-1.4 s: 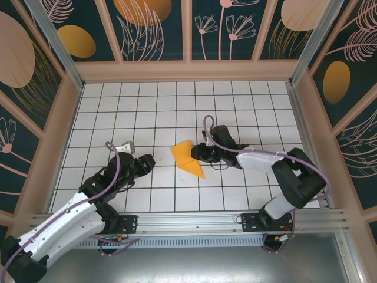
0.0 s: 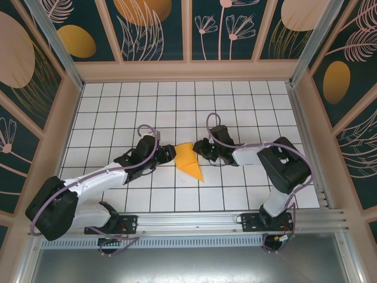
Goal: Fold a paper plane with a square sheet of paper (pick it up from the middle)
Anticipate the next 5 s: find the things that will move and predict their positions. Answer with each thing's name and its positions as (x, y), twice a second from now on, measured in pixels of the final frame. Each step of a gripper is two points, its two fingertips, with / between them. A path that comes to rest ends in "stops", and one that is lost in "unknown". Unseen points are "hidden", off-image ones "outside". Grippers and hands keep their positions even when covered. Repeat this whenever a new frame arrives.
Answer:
robot's left gripper: (165, 153)/(173, 150) (162, 146)/(172, 142) (164, 150)/(174, 145) (166, 153)/(176, 148) (169, 153)/(178, 149) (170, 155)/(179, 150) (170, 155)/(180, 150) (170, 155)/(180, 150) (173, 156)/(183, 151) (177, 157)/(186, 152) (184, 154)/(188, 151)
robot's right gripper: (193, 148)/(197, 151) (197, 143)/(199, 143) (189, 161)/(191, 161) (194, 160)/(196, 161) (197, 163)/(198, 164) (193, 159)/(195, 159) (192, 162)/(195, 162) (196, 165)/(198, 166) stops

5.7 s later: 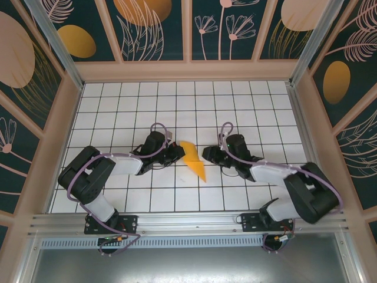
robot's left gripper: (185, 153)/(185, 153) (185, 152)/(185, 152) (185, 152)/(185, 152) (185, 152)/(185, 152) (182, 153)/(185, 151) (168, 145)/(175, 140) (167, 148)/(174, 144) (168, 149)/(174, 146) (172, 151)/(177, 148) (175, 152)/(179, 149) (182, 157)/(185, 154)
robot's right gripper: (202, 153)/(206, 155) (194, 166)/(201, 163) (190, 170)/(196, 166) (195, 169)/(197, 167) (195, 169)/(195, 168) (195, 165)/(195, 165) (191, 170)/(191, 170) stops

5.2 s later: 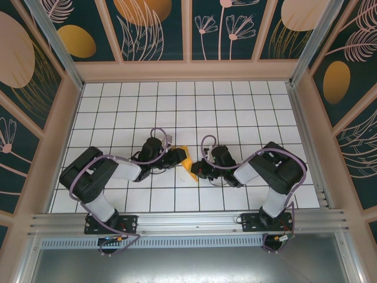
robot's right gripper: (189, 170)/(190, 170) (189, 169)/(189, 170) (189, 169)/(189, 170) (189, 169)/(189, 170) (189, 169)/(189, 170) (192, 169)/(193, 170) (195, 173)/(196, 173) (195, 174)/(197, 175) (196, 176)/(198, 177) (197, 176)/(199, 177) (195, 167)/(197, 167)

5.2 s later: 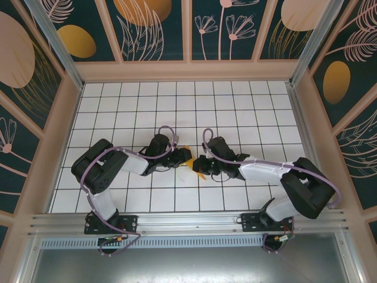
orange folded paper: (189, 160) (190, 160) (192, 162) (193, 163) (193, 163) (195, 163) stops
robot's left gripper: (188, 160)/(193, 157) (189, 160)/(193, 157) (189, 160)/(193, 157) (189, 159)/(194, 156) (191, 154)/(197, 152) (198, 165)/(203, 163) (199, 163)/(203, 161) stops
robot's right gripper: (193, 167)/(194, 168) (196, 172)/(197, 173) (198, 174)/(199, 174) (200, 177)/(201, 178) (199, 177)/(200, 177) (199, 177)/(200, 177) (200, 177)/(201, 178) (205, 181)/(206, 181) (199, 177)/(199, 177) (203, 181)/(204, 181) (204, 177)/(209, 178)

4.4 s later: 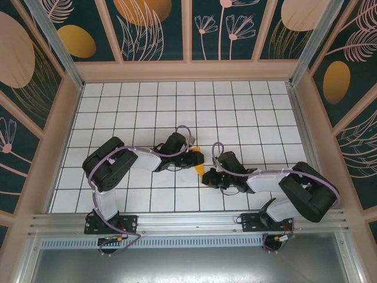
robot's right gripper: (202, 181)/(203, 181) (205, 180)/(208, 181) (203, 175)/(209, 177) (202, 176)/(208, 177) (205, 177)/(208, 177) (205, 174)/(210, 175) (199, 179)/(200, 179) (204, 181)/(205, 181) (209, 182)/(210, 183) (200, 169)/(201, 170) (201, 169)/(202, 170)

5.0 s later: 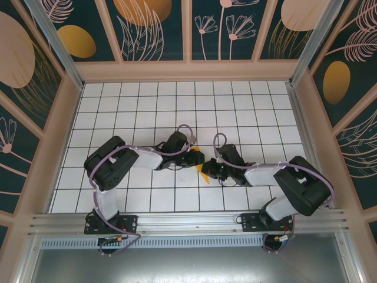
orange folded paper: (198, 161) (198, 161) (197, 160) (197, 159) (195, 158) (192, 155) stops
robot's left gripper: (200, 162)/(204, 161) (200, 162)/(205, 161) (200, 161)/(204, 160) (199, 160)/(203, 159) (198, 159)/(202, 158) (193, 153)/(197, 152) (193, 153)/(197, 152) (193, 153)/(197, 151) (192, 152)/(197, 151) (190, 150)/(195, 149) (184, 144)/(190, 143)
robot's right gripper: (201, 169)/(202, 170) (203, 171)/(203, 171) (200, 167)/(201, 167) (201, 170)/(202, 170) (202, 171)/(202, 171) (202, 171)/(202, 171) (196, 162)/(197, 162) (195, 163)/(195, 163) stops

